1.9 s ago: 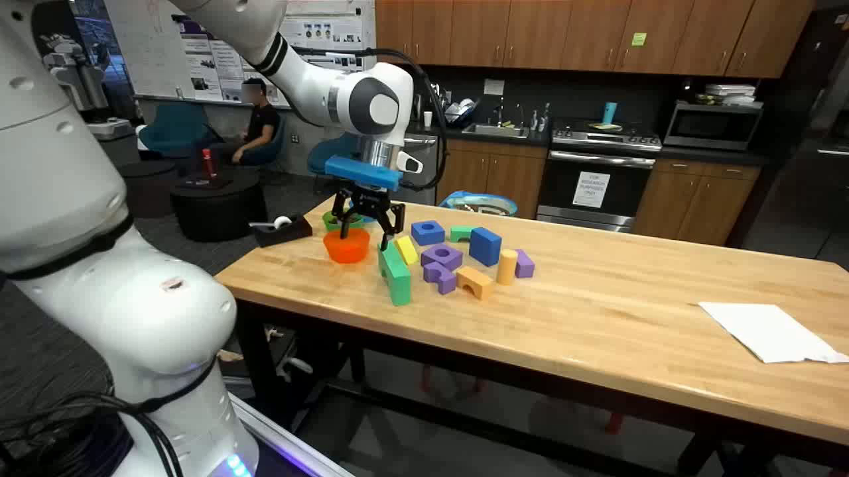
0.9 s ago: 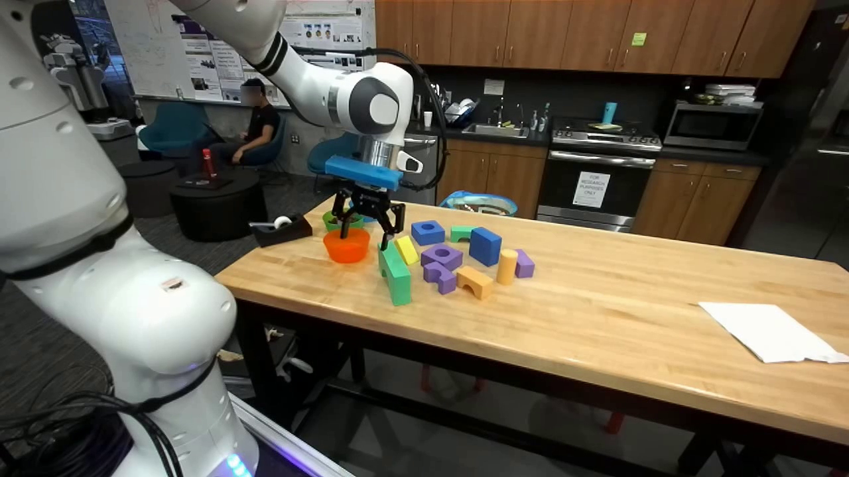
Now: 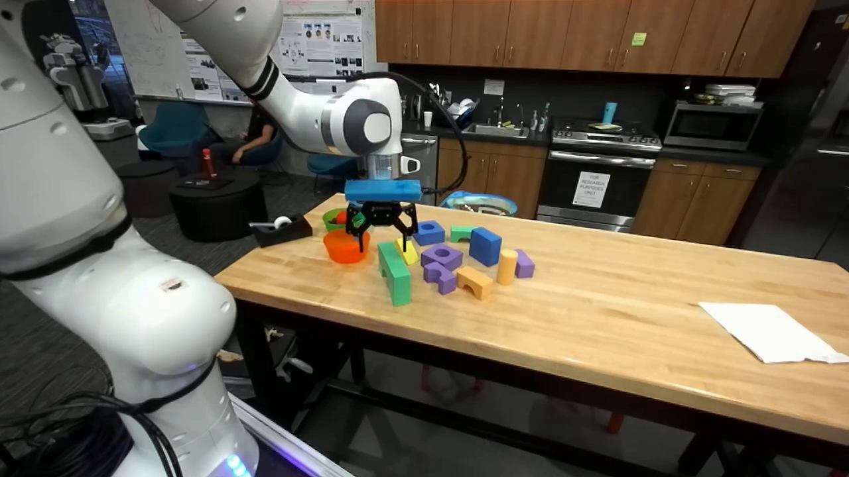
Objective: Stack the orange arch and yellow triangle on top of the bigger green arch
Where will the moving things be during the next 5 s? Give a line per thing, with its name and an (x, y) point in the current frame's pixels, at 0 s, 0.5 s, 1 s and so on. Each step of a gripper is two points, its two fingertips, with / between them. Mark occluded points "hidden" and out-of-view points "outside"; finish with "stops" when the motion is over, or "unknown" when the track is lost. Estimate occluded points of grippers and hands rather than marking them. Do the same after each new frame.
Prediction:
gripper: (403, 252)/(364, 253) (403, 265)/(370, 264) (395, 271)/(378, 270) (396, 273)/(379, 270) (399, 274)/(382, 271) (407, 270)/(391, 266) (406, 275)/(390, 271) (412, 276)/(384, 268) (430, 249)/(394, 241) (449, 240)/(412, 234) (466, 239)/(428, 240)

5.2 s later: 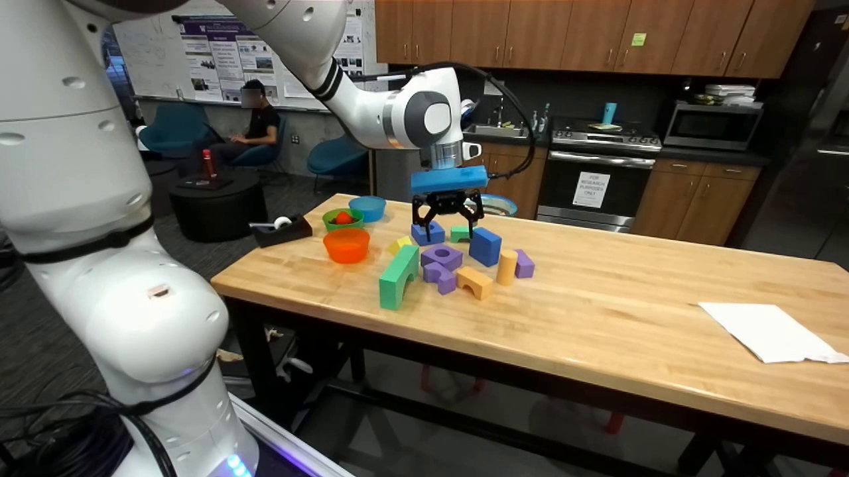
gripper: (469, 237)/(431, 241) (478, 233)/(441, 242) (471, 231)/(436, 241) (469, 235)/(438, 246) (474, 251)/(446, 265) (472, 269)/(445, 282) (479, 269)/(452, 282) (486, 263)/(460, 278) (486, 268)/(461, 282) (487, 271)/(462, 285) (485, 276)/(463, 288)

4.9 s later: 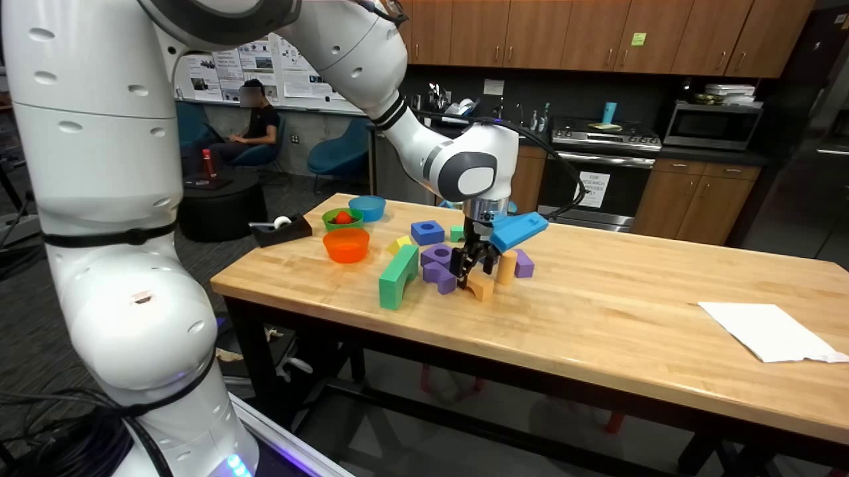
orange arch block: (478, 282) (482, 282) (484, 279) (476, 263) (462, 251) (429, 248) (399, 243) (388, 245) stops
gripper: (485, 274)/(462, 288) (480, 281)/(469, 287) (488, 275)/(476, 282) (485, 262)/(470, 267) (469, 248)/(451, 252) (438, 249)/(420, 251) (404, 241)/(386, 241) (394, 247)/(377, 244) (403, 246)/(387, 243) stops

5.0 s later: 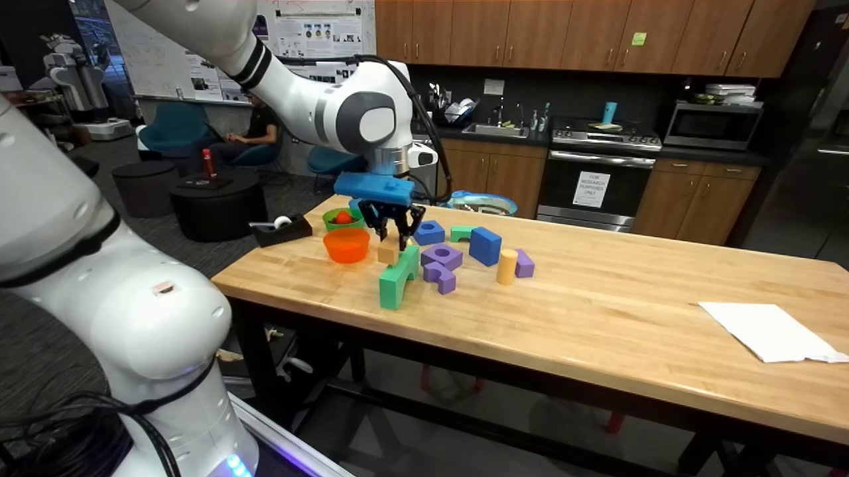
gripper: (402, 250)/(386, 247) (408, 256)/(391, 253) (409, 257)/(392, 253) (406, 255)/(390, 252) (405, 256)/(389, 253) (406, 258)/(388, 256) (416, 255)/(380, 249) (419, 238)/(380, 236) (415, 213)/(377, 220) (423, 207)/(391, 224) (421, 203)/(400, 224)

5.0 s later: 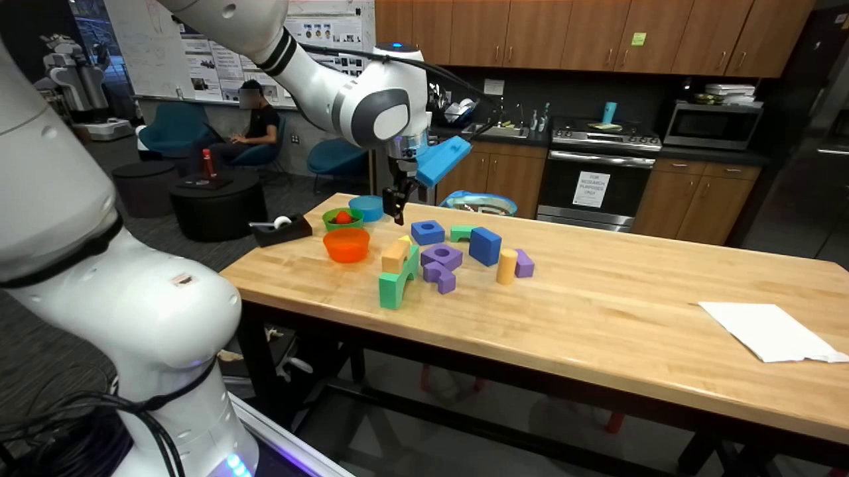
gripper: (421, 203)/(400, 224) (409, 203)/(393, 223) (411, 210)/(394, 229) (414, 215)/(393, 232) (401, 220)/(377, 236) (402, 227)/(374, 240) (404, 239)/(376, 250) (409, 236)/(380, 247) (409, 231)/(381, 242) (410, 234)/(382, 245) (411, 240)/(389, 248)

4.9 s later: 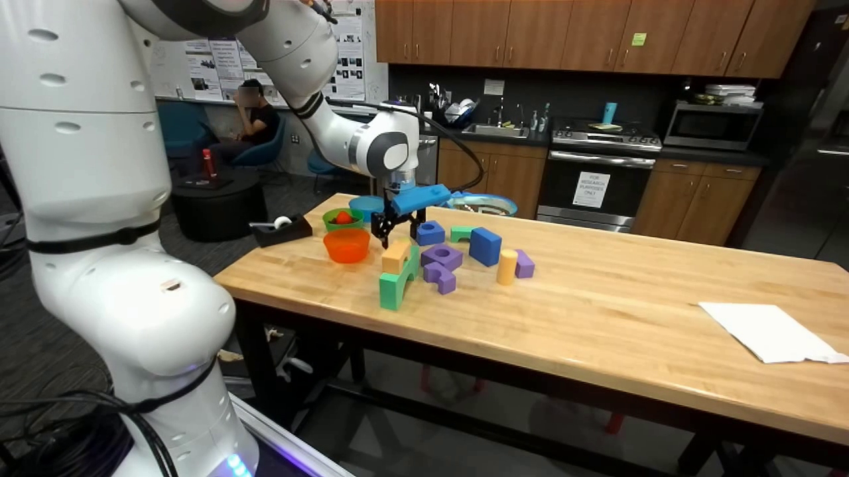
yellow triangle block: (402, 248) (403, 248) (408, 240) (416, 223) (424, 204) (429, 192) (416, 204) (405, 216) (401, 220) (399, 223) (395, 231)
gripper: (412, 238)/(386, 248) (408, 243)/(396, 247) (410, 238)/(398, 242) (418, 204)/(404, 209) (434, 179)/(418, 184) (435, 186)/(418, 189) (421, 201)/(404, 202) (414, 212)/(396, 211) (415, 214)/(398, 212) (411, 216)/(395, 213) (408, 227)/(392, 223)

